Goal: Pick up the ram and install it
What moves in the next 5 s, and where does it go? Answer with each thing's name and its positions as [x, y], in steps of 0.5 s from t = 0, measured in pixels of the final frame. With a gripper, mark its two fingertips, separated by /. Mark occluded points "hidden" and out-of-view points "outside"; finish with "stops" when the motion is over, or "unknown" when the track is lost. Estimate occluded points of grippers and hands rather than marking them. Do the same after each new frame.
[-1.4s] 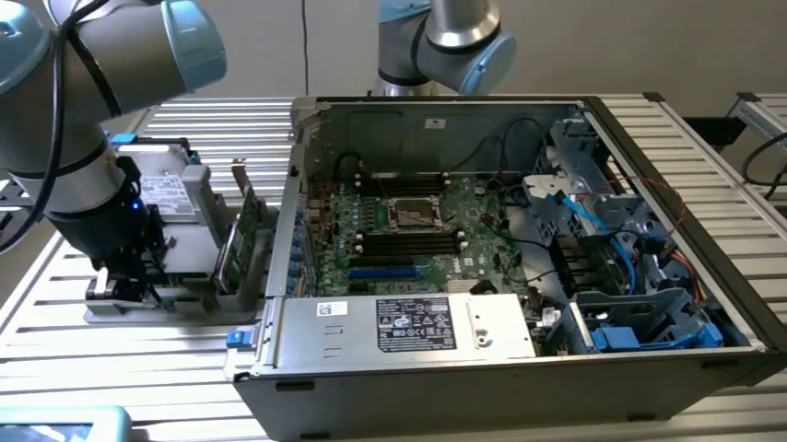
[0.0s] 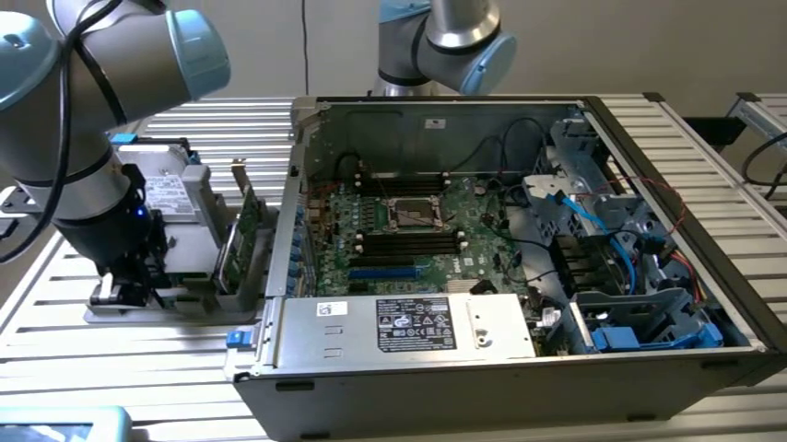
green RAM stick: [153, 301] [153, 300] [154, 300] [153, 297] [148, 291] [136, 280] [124, 270] [115, 259] [111, 247] [108, 235] [116, 222]
gripper: [162, 289]/[155, 307] [162, 290]/[156, 308] [162, 295]/[158, 306] [158, 298]/[157, 301] [151, 291]/[150, 293] [143, 280]/[142, 283] [135, 269]/[134, 272] [127, 258]/[126, 260] [122, 246]/[121, 249] [124, 234]/[123, 237] [130, 222]/[129, 225]

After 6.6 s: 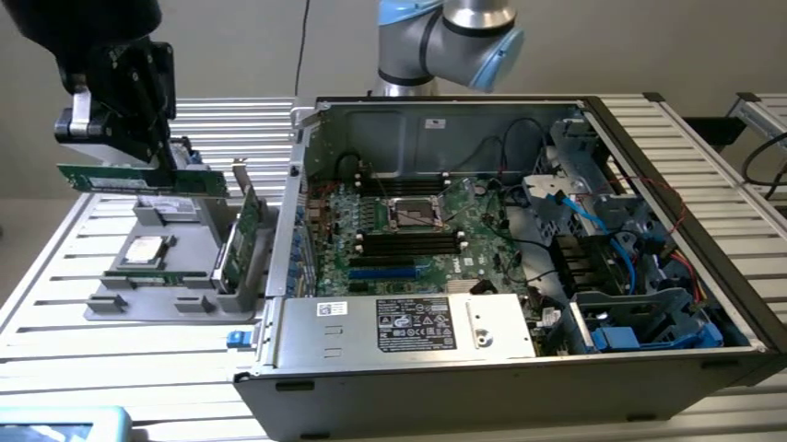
green RAM stick: [143, 180] [171, 178] [198, 176] [226, 174] [253, 174] [280, 173] [308, 172] [336, 172] [362, 171] [383, 169] [393, 163]
gripper: [165, 181]/[164, 184] [190, 176]/[188, 179] [217, 175]/[216, 178] [245, 174]/[244, 177] [273, 174]/[272, 177] [300, 173]/[300, 176] [327, 172]/[327, 175] [354, 171]/[354, 174] [381, 172]/[381, 175] [401, 170]/[402, 173] [412, 163]/[412, 165]

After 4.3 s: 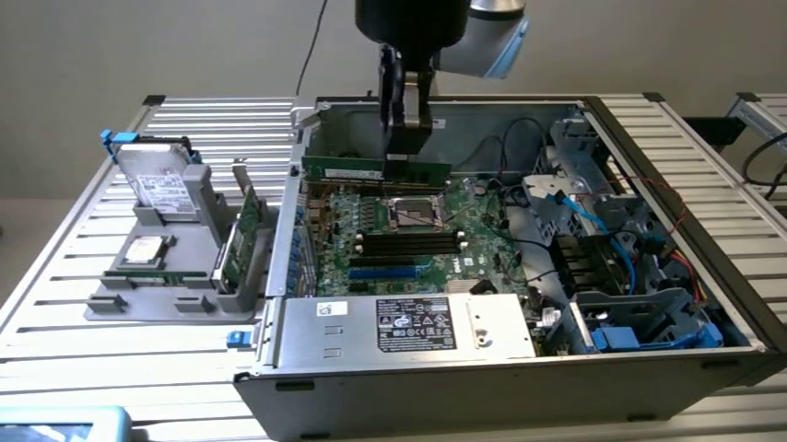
green RAM stick: [378, 171] [390, 165] [398, 158] [400, 153] [402, 150] [405, 149] stops
gripper: [394, 172]/[394, 175] [409, 166]/[409, 169] [414, 158]/[415, 161] [416, 152]/[416, 154] [417, 150]/[417, 152] stops

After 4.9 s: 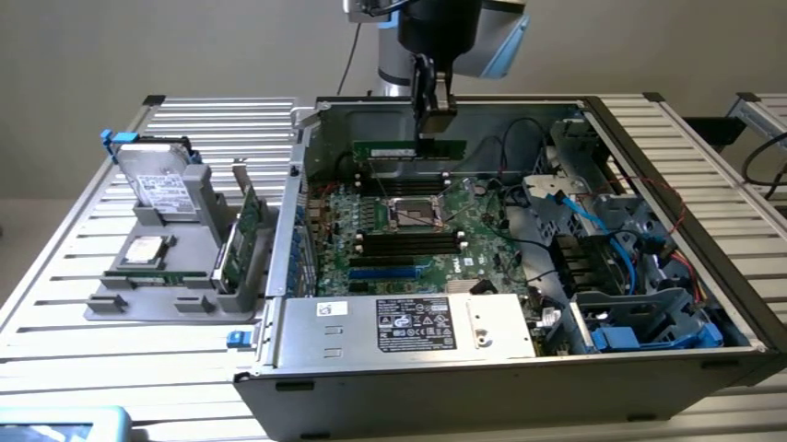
green RAM stick: [409, 151] [409, 153] [409, 156] [409, 159] [409, 162] [409, 166] [410, 169] [410, 175] [411, 180] [412, 184] [412, 190]
gripper: [422, 149]/[423, 151] [422, 151]/[423, 153] [422, 153]/[423, 155] [422, 157]/[423, 158] [421, 160]/[422, 162] [421, 164]/[421, 166] [421, 169]/[422, 171] [423, 174]/[423, 176] [423, 179]/[424, 181] [424, 183]/[424, 185] [424, 189]/[424, 191]

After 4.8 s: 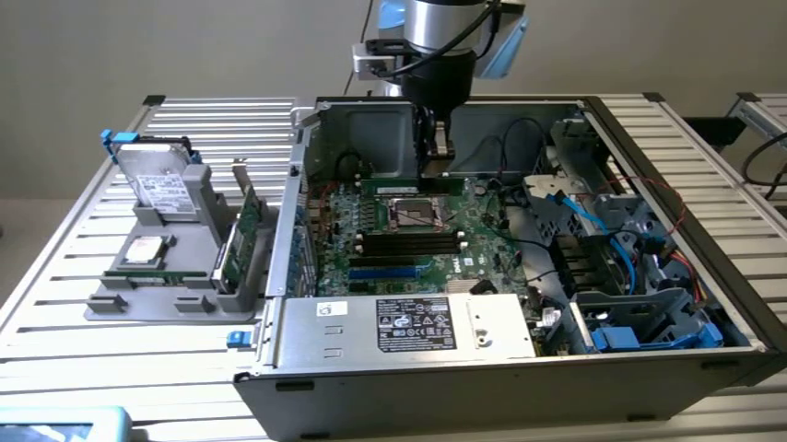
green RAM stick: [412, 188] [412, 192] [411, 196] [411, 199] [411, 200] [411, 200] [412, 201] [412, 204] [412, 207] stops
gripper: [424, 187]/[424, 188] [424, 193]/[424, 195] [423, 198]/[424, 200] [423, 199]/[423, 201] [423, 199]/[423, 201] [423, 200]/[423, 202] [423, 201]/[423, 203] [423, 204]/[423, 206] [423, 206]/[423, 208] stops

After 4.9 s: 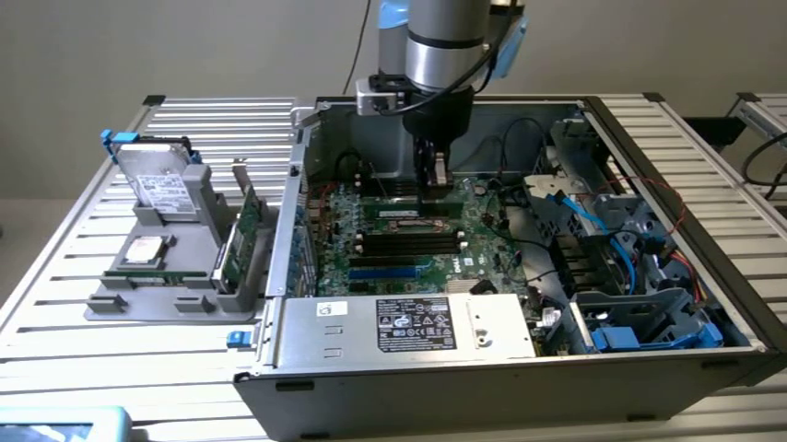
green RAM stick: [413, 211] [413, 215] [413, 218] [413, 219] [413, 221] [413, 222] [413, 223] stops
gripper: [424, 211]/[425, 213] [424, 215]/[425, 216] [424, 217]/[425, 219] [424, 219]/[425, 221] [424, 221]/[425, 223] [424, 221]/[425, 223] [424, 222]/[425, 224] stops

